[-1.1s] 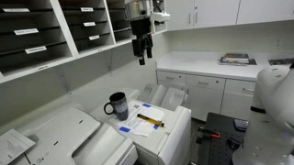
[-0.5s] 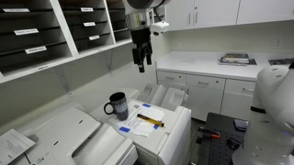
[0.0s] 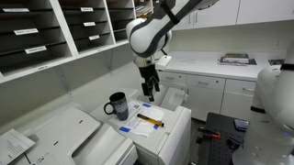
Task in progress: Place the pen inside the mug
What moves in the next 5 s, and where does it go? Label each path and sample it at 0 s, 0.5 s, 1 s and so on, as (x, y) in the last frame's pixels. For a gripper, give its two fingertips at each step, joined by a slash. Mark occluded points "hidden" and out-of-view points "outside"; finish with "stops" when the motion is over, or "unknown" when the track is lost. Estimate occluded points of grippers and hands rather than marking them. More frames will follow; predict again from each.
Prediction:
yellow pen: (151, 120) (151, 120) (151, 120) (151, 120) (152, 118) (152, 111) (146, 106) (140, 105) (125, 101) (110, 92) (106, 84)
gripper: (157, 91)/(152, 100) (164, 106)/(159, 116) (164, 118)/(158, 129) (157, 121)/(154, 125) (159, 121)/(157, 123) (159, 111)/(156, 112) (150, 106)/(146, 106) (148, 106)/(143, 105) (128, 101)/(124, 99) (110, 92)/(107, 89) (103, 80)/(101, 78)

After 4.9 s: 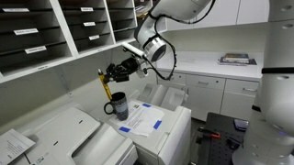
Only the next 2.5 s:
yellow pen: (105, 85) (108, 82) (112, 92) (116, 103) (117, 107) (117, 107)
gripper: (104, 83)/(102, 80) (106, 79)/(104, 77) (111, 88)/(109, 86) (114, 94)/(111, 89) (123, 94)/(113, 85) (138, 91)/(125, 85)

